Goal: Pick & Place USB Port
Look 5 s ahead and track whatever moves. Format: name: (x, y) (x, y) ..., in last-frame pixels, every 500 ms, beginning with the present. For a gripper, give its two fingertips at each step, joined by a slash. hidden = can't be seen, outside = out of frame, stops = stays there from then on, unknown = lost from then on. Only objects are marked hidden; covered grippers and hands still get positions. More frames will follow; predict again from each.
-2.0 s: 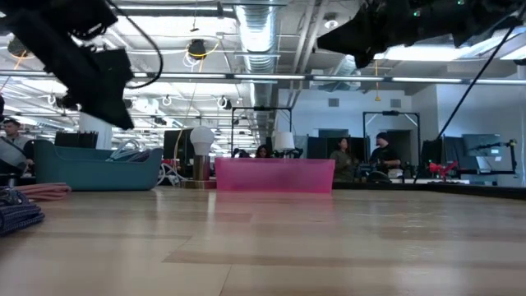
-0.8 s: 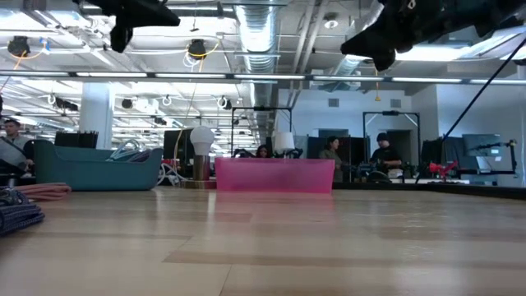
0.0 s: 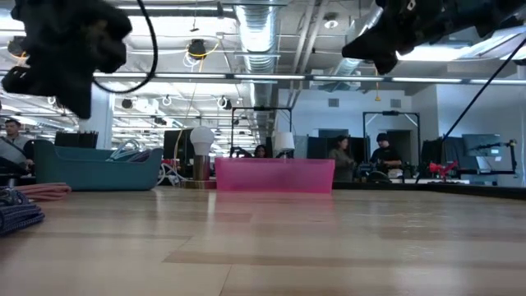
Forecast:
pink coiled USB cable: (35, 192) (35, 192) (35, 192) (35, 192) (35, 192) (53, 169) (101, 114) (124, 101) (115, 127) (96, 148) (95, 155)
robot's left gripper: (86, 117)/(86, 117) (60, 148)/(62, 148) (57, 158)/(68, 155) (51, 182)/(64, 182) (59, 199)/(69, 199) (65, 197)/(66, 197) (144, 101)/(145, 100) (164, 63)/(165, 63) (150, 101)/(150, 101) (134, 128)/(134, 128) (126, 136)/(130, 139)
robot's right gripper: (343, 51)/(343, 53) (345, 59)/(345, 60) (346, 60)/(345, 61) (347, 63)/(347, 65) (347, 63)/(347, 64) (348, 65)/(348, 67) stops

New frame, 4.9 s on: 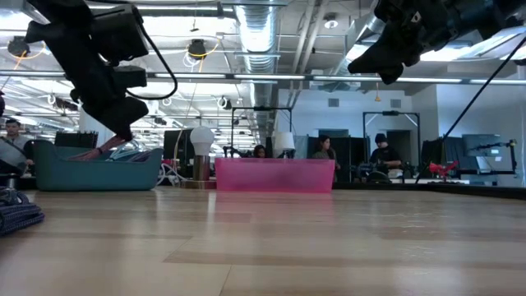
pink coiled USB cable: (93, 154) (105, 159) (110, 161) stops
robot's left gripper: (127, 137)/(129, 138) (131, 134)/(139, 138) (188, 103)/(188, 100) (202, 67)/(202, 62) (213, 29)/(212, 24) (212, 48)/(212, 47) (198, 50)/(198, 50) (195, 92)/(194, 92) (165, 71)/(164, 70) (120, 79)/(120, 78) (63, 136)/(52, 132)
robot's right gripper: (350, 69)/(349, 69) (350, 69)/(349, 69) (350, 69)/(349, 69) (349, 69)/(349, 69) (348, 66)/(348, 67) (344, 57)/(343, 57) (344, 57)/(343, 57) (344, 58)/(344, 58) (348, 68)/(348, 69) (351, 73)/(350, 73) (350, 72)/(350, 73)

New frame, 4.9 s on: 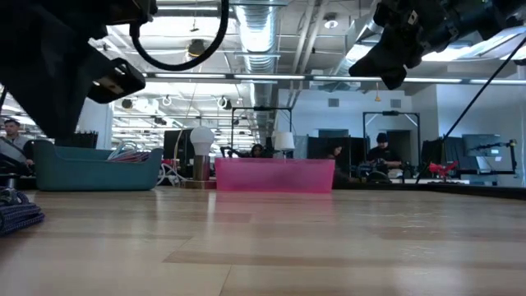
dark purple braided USB cable: (13, 214) (12, 213) (12, 213) (76, 155) (156, 83) (214, 29) (234, 49) (254, 79) (263, 110) (265, 132) (268, 150)
robot's left gripper: (67, 135)/(62, 134) (71, 157)/(25, 145) (38, 230)/outside (18, 240)/outside (85, 159)/(79, 158) (190, 35)/(189, 34) (222, 50)/(223, 49) (243, 86)/(244, 86) (249, 118)/(250, 118) (252, 139)/(253, 139) (253, 151)/(254, 151)
robot's right gripper: (350, 72)/(350, 73) (351, 73)/(350, 73) (351, 73)/(351, 73) (351, 73)/(351, 73) (359, 87)/(359, 88) (360, 88)/(360, 89) (358, 85)/(358, 85) stops

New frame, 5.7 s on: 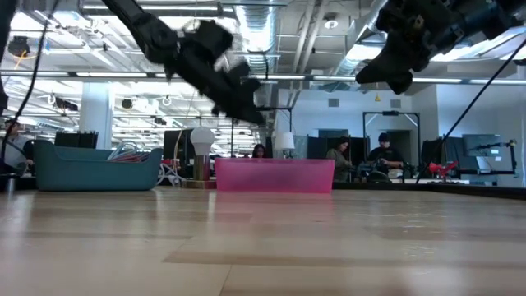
robot's left gripper: (260, 124)/(264, 122) (237, 13)/(238, 10) outside outside outside outside (119, 8)/(119, 8) (130, 48)/(130, 48) (131, 48)/(130, 48) (132, 53)/(132, 53) (136, 77)/(135, 77)
robot's right gripper: (357, 80)/(357, 81) (375, 28)/(375, 28) outside outside outside outside (432, 23)/(431, 24) (430, 35)/(429, 36) (429, 50)/(428, 51) (422, 71)/(421, 72) (422, 76)/(421, 77)

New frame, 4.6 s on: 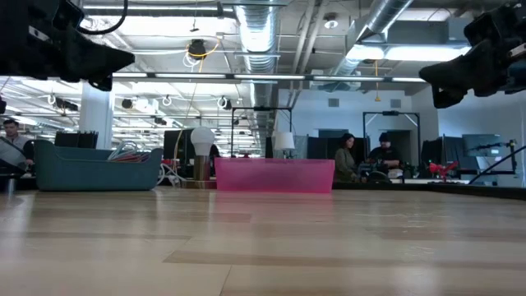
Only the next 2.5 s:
robot's left gripper: (133, 59)/(133, 59) (136, 82)/(136, 82) (137, 89)/(136, 89) stops

